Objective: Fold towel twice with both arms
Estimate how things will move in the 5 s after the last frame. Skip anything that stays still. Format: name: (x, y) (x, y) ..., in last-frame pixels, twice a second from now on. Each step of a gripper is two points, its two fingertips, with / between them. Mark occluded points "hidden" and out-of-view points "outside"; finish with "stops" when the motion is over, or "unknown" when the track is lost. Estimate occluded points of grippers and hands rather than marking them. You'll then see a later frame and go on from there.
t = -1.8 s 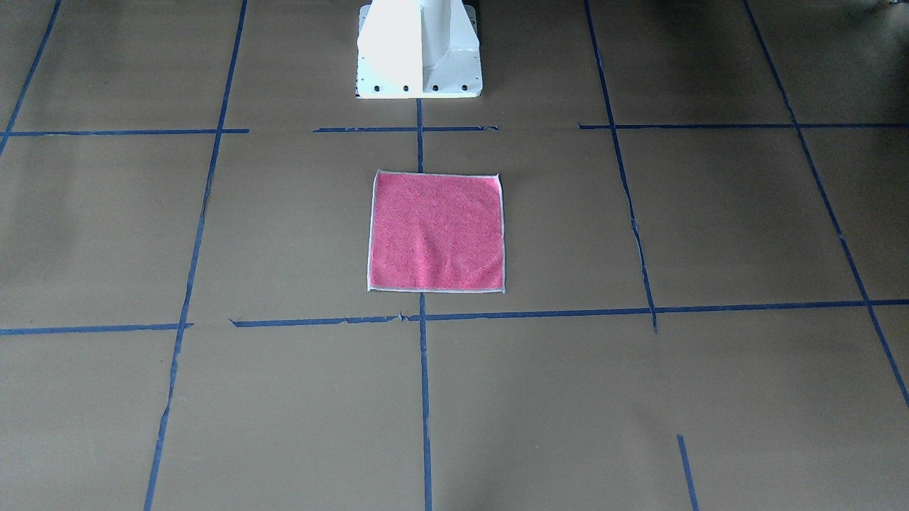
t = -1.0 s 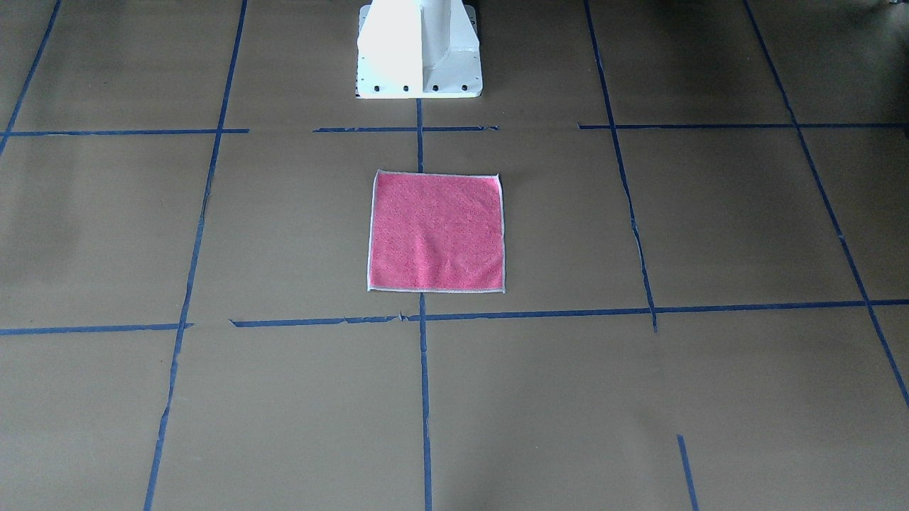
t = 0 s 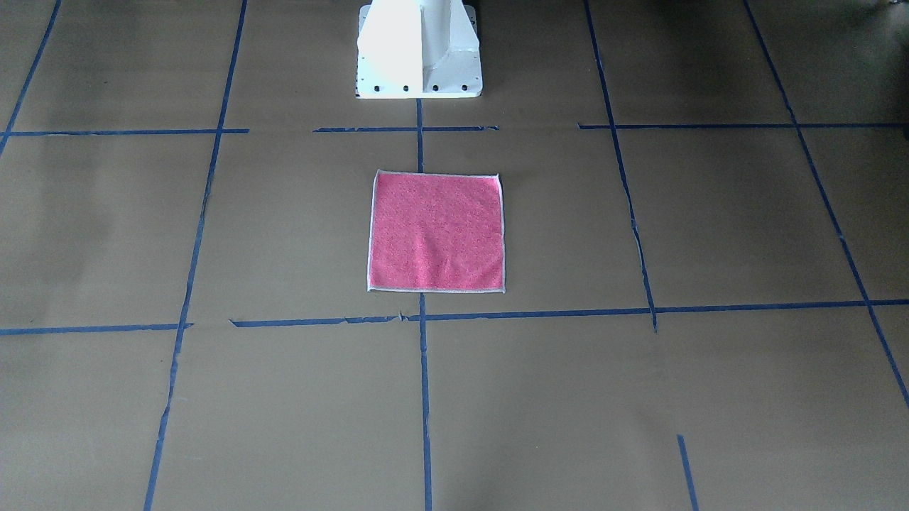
robot's left gripper: outside/(906, 136) outside/(906, 135) outside/(907, 136) outside/(907, 139) outside/(906, 141) outside/(905, 141) outside/(905, 141) outside/(905, 141) outside/(867, 151) (801, 173)/(763, 172) (670, 171)/(632, 179)
robot's right gripper: outside (86, 171)/(36, 186) (222, 181)/(175, 188) (343, 167)/(298, 165) (388, 167)/(346, 157) (392, 176)/(353, 165) (390, 178)/(363, 170) (380, 174)/(377, 173) (380, 169)/(380, 169) (375, 166)/(375, 166) (371, 165)/(371, 165)

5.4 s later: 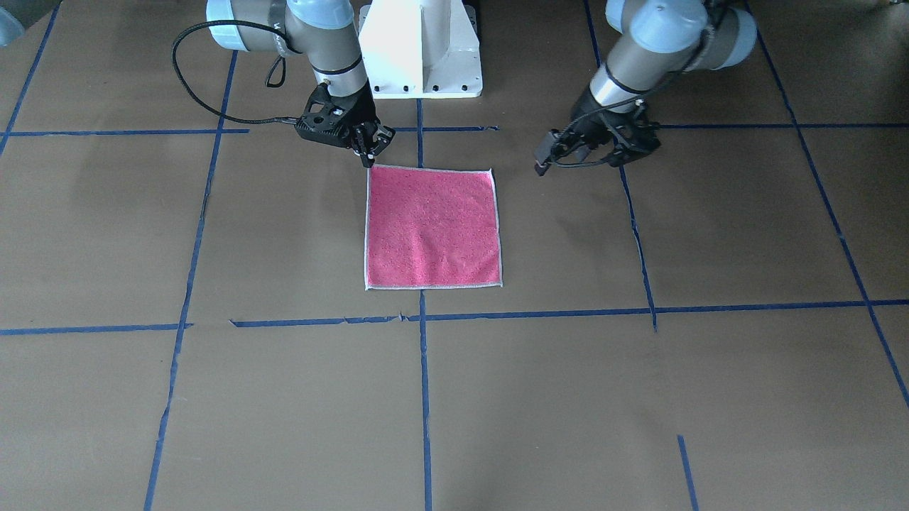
robot's left gripper: (576, 160)/(540, 172) (514, 152)/(479, 169) (504, 163)/(478, 176) (500, 170)/(483, 178) (487, 172)/(487, 172) (479, 162)/(478, 162) (473, 150)/(473, 150) (482, 175)/(482, 175) (481, 212)/(481, 212) (487, 229)/(486, 229) (495, 237)/(479, 247)
robot's right gripper: (371, 165)/(371, 165) (371, 165)/(371, 165) (371, 165)/(371, 165) (372, 164)/(372, 164) (372, 165)/(372, 165) (367, 156)/(367, 156) (357, 139)/(357, 139) (351, 167)/(351, 167) (354, 216)/(354, 216) (352, 240)/(352, 240) (358, 252)/(347, 247)

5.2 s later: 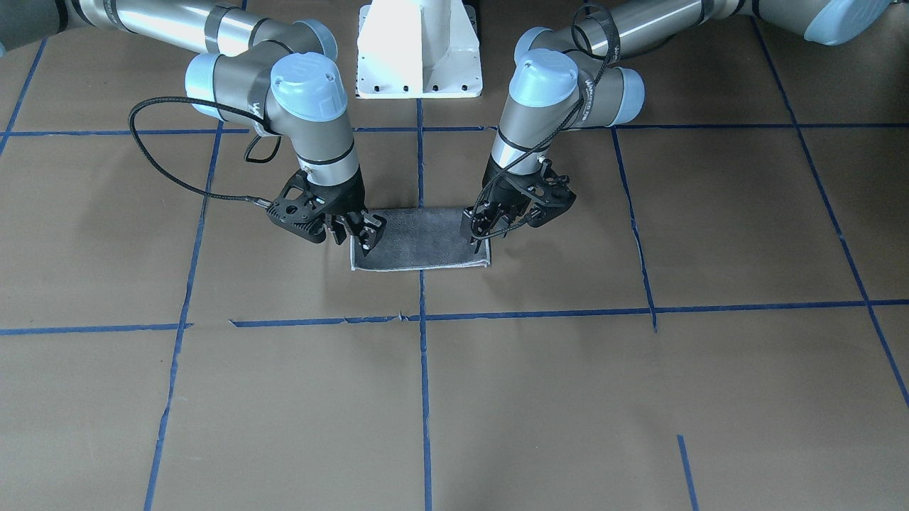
pink and grey towel: (420, 238) (420, 238) (420, 238) (420, 238) (420, 238) (420, 238) (418, 237) (416, 236) (410, 237) (393, 242) (388, 244)
robot's left gripper: (498, 236)/(472, 250) (494, 224)/(470, 239) (490, 212)/(469, 229) (494, 207)/(473, 225) (495, 206)/(474, 224) (492, 205)/(474, 221) (478, 210)/(478, 210) (473, 202)/(472, 202) (443, 197)/(443, 198) (391, 216)/(391, 216) (354, 228)/(352, 228)
robot's right gripper: (365, 253)/(343, 242) (366, 235)/(331, 220) (361, 230)/(326, 216) (362, 229)/(327, 215) (363, 228)/(327, 214) (363, 228)/(327, 213) (364, 228)/(327, 213) (362, 227)/(325, 212) (300, 227)/(255, 209) (251, 234)/(205, 217) (242, 234)/(196, 217)

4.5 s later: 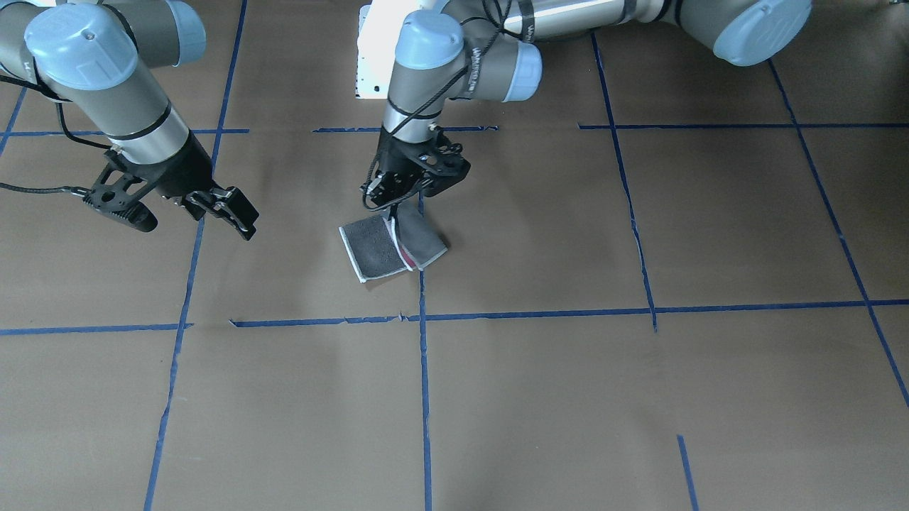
robot's left gripper: (388, 217)/(387, 217) (352, 228)/(350, 229) (354, 213)/(323, 225) (408, 194)/(363, 200) (517, 219)/(470, 218) (668, 228)/(618, 219) (834, 216)/(780, 200) outside/(889, 167) outside outside/(900, 141) outside/(902, 148)
robot's right gripper: (249, 235)/(203, 217) (242, 234)/(196, 217) (239, 231)/(192, 214) (204, 226)/(154, 213) (126, 238)/(66, 231) (25, 238)/outside outside outside outside outside outside

